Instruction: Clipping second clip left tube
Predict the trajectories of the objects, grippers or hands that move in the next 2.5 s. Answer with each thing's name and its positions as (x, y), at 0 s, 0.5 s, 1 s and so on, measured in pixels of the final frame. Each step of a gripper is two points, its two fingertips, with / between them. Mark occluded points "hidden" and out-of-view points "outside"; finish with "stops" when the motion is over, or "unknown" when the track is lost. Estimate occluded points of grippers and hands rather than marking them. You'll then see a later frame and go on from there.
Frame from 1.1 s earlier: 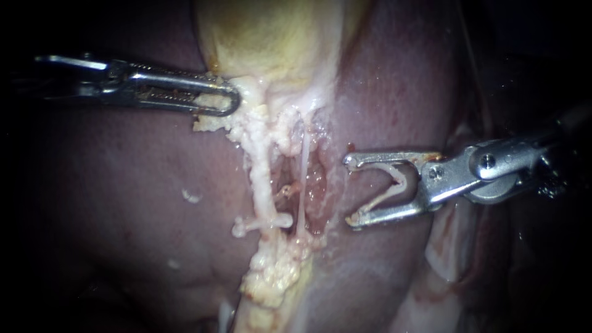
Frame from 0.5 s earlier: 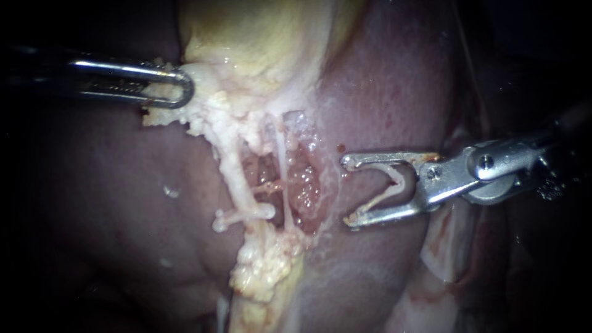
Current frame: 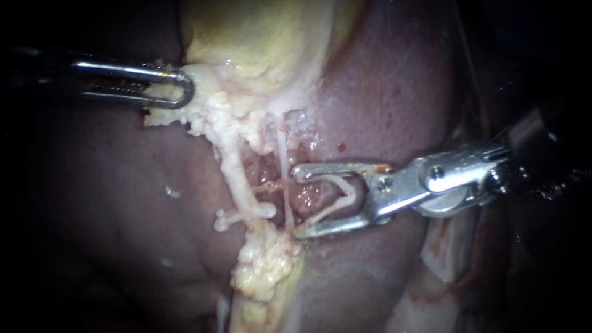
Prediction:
white surgical clip: (329, 197) (287, 203) (263, 208) (237, 221) (231, 245) (223, 246)
white surgical clip: (245, 216) (246, 216) (242, 216) (236, 222) (230, 241) (230, 243)
white duct with fatty tissue: (236, 176) (237, 177) (234, 176) (229, 178) (226, 187) (225, 188)
right gripper: (293, 171)/(295, 233) (256, 179)/(253, 238) (233, 186)/(229, 243) (199, 202)/(202, 255) (192, 230)/(198, 279) (188, 241)/(189, 262)

